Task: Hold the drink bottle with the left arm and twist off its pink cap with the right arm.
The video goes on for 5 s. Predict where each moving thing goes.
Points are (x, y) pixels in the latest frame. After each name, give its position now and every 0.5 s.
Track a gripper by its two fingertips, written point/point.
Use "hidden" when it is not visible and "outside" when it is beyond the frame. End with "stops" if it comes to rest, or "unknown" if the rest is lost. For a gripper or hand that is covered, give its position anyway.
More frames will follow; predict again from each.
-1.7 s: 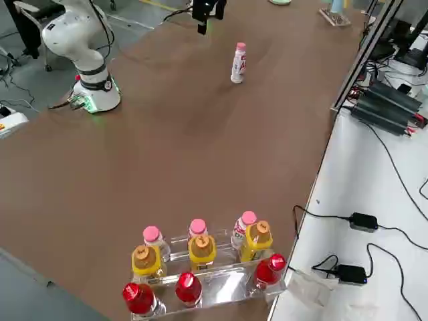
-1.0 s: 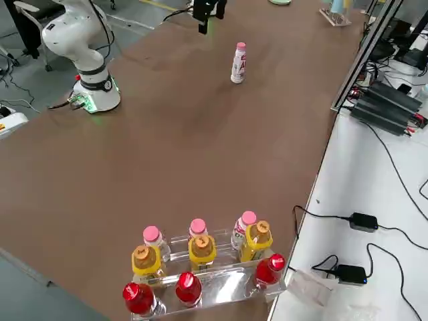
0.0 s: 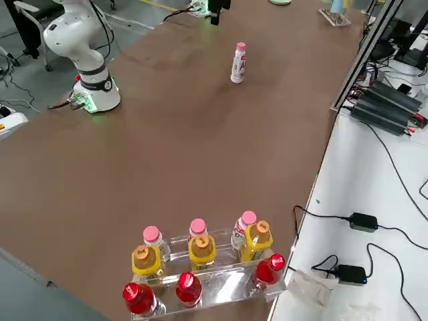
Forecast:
robot's left gripper: outside (287, 32)/(273, 27) (283, 50)/(267, 46) (273, 58)/(258, 54) (276, 57)/(261, 53) (275, 56)/(259, 52) (267, 62)/(252, 59) (263, 67)/(248, 63) (256, 70)/(242, 65) (251, 70)/(238, 65) (249, 72)/(236, 67)
robot's right gripper: (215, 24)/(225, 10) (216, 22)/(226, 8) (217, 22)/(226, 8) (216, 22)/(225, 8) (219, 26)/(227, 12) (219, 27)/(226, 13) (219, 27)/(226, 13) (219, 29)/(226, 15) (226, 30)/(229, 16) (236, 29)/(240, 16) (243, 38)/(248, 27)

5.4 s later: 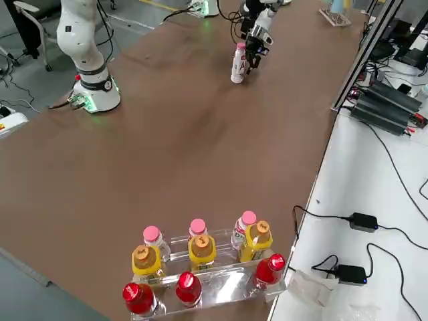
robot's right gripper: (243, 39)/(250, 29) (240, 41)/(249, 32) (238, 46)/(246, 38) (238, 46)/(246, 39) (238, 48)/(245, 41) (238, 50)/(245, 44) stops

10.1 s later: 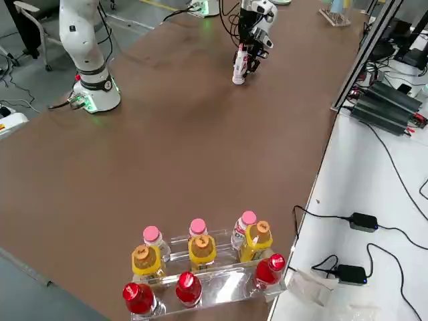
robot's right gripper: (244, 50)/(241, 46) (245, 53)/(241, 46) (246, 53)/(241, 44) (248, 50)/(244, 41) (245, 46)/(248, 37) (242, 45)/(249, 38) (240, 45)/(248, 38) (239, 48)/(247, 42) stops

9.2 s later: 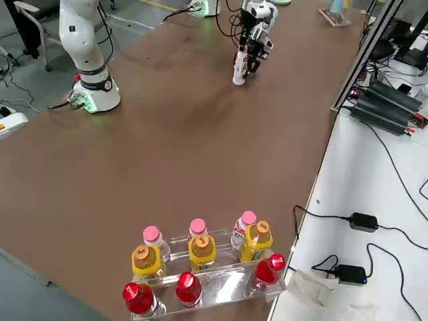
robot's right gripper: (242, 50)/(243, 46) (242, 50)/(243, 46) (243, 51)/(243, 46) (244, 51)/(243, 46) (245, 51)/(243, 46) (245, 51)/(243, 46) (247, 50)/(243, 46) (247, 50)/(243, 46) (248, 50)/(244, 46) stops

